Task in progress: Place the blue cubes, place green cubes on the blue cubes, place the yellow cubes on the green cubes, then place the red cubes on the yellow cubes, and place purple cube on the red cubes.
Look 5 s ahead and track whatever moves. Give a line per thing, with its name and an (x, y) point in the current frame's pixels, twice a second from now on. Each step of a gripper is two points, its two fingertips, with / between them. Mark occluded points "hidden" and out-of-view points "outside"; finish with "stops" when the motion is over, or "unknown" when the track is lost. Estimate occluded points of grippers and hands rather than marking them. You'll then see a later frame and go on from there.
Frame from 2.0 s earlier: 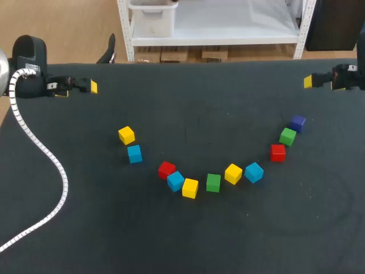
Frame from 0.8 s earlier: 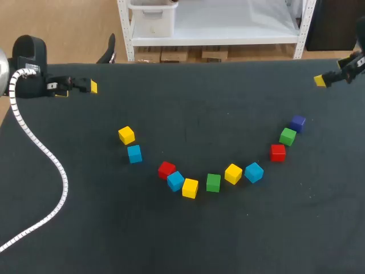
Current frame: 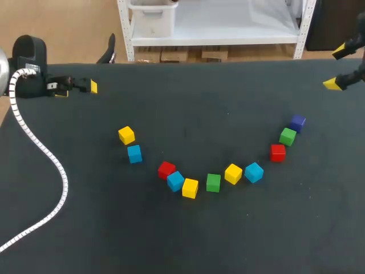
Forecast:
robot's left gripper: (67, 93)/(94, 90) (67, 93)/(94, 90) (67, 93)/(94, 90) (67, 93)/(94, 90) (67, 93)/(94, 90) (67, 93)/(94, 90) (72, 92)/(95, 104) (72, 87)/(82, 112) (101, 96)/(96, 128) (132, 118)/(110, 149) (167, 151)/(133, 171)
robot's right gripper: (327, 85)/(334, 58) (336, 97)/(328, 65) (346, 104)/(323, 76) (343, 98)/(322, 74) (354, 95)/(341, 70) (363, 98)/(353, 71) stops

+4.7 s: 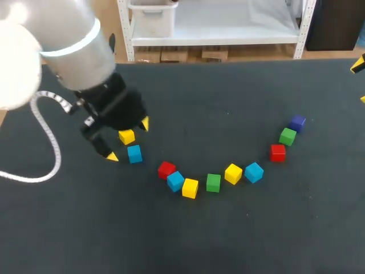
blue cube: (176, 182) (176, 182) (176, 182) (176, 182) (176, 182) (176, 182) (176, 179) (182, 164) (198, 140) (210, 129) (208, 129)
robot's left gripper: (144, 129)/(117, 157) (181, 169)/(143, 183) (194, 171)/(161, 186) (196, 170)/(167, 188) (190, 170)/(162, 189) (185, 171)/(163, 188) (179, 176)/(171, 183) (182, 156)/(175, 164) (201, 133)/(197, 141) (210, 120)/(211, 128) (207, 123)/(209, 130)

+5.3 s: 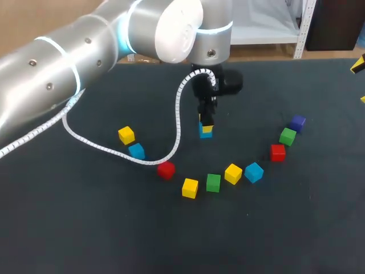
robot's left gripper: (205, 123)/(207, 130) (200, 125)/(202, 132) (200, 127)/(202, 135) (204, 128)/(205, 136) (204, 129)/(205, 137) (203, 129)/(204, 137) (203, 128)/(203, 136) (204, 128)/(205, 136) (205, 130)/(206, 137) (203, 130)/(204, 137) (201, 122)/(204, 144)

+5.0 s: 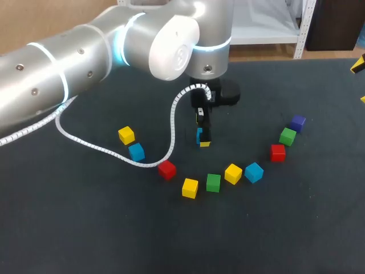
blue cube: (137, 152) (137, 152) (137, 152) (138, 152) (138, 151) (140, 150) (140, 150) (140, 150) (140, 150) (140, 149) (141, 147)
robot's left gripper: (201, 122)/(204, 144) (207, 117)/(209, 140) (208, 116)/(210, 139) (208, 115)/(209, 137) (210, 111)/(212, 133) (181, 103)/(178, 125) (139, 119)/(132, 143) (130, 125)/(119, 152) (138, 132)/(123, 159) (145, 134)/(128, 159) (146, 136)/(131, 157)

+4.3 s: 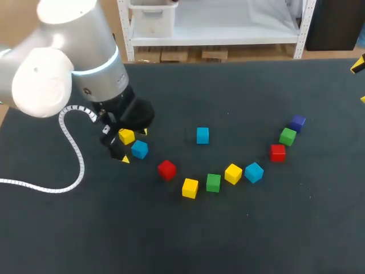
blue cube: (140, 150) (141, 147) (142, 145) (143, 143) (163, 137) (177, 135) (183, 135) stops
robot's left gripper: (143, 134)/(127, 160) (146, 133)/(129, 157) (142, 142)/(134, 153) (143, 138)/(139, 146) (164, 132)/(163, 140) (174, 129)/(173, 137) (182, 132)/(181, 140) stops

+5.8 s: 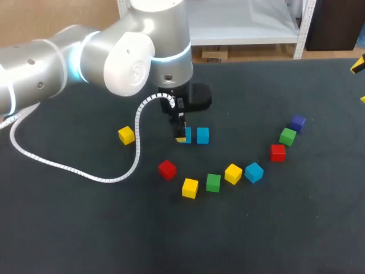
robot's left gripper: (182, 131)/(182, 139) (182, 131)/(181, 140) (182, 131)/(182, 140) (182, 132)/(182, 140) (181, 119)/(181, 142) (159, 106)/(158, 129) (138, 110)/(133, 135) (112, 110)/(108, 136) (107, 105)/(103, 132) stops
robot's right gripper: (363, 99)/(354, 72) (363, 99)/(354, 72) (363, 99)/(354, 72) (363, 99)/(354, 72) (363, 99)/(354, 72) (363, 99)/(354, 72) (363, 99)/(354, 72) (363, 99)/(354, 72) (363, 99)/(354, 72) (361, 102)/(350, 74) (322, 117)/(298, 91)

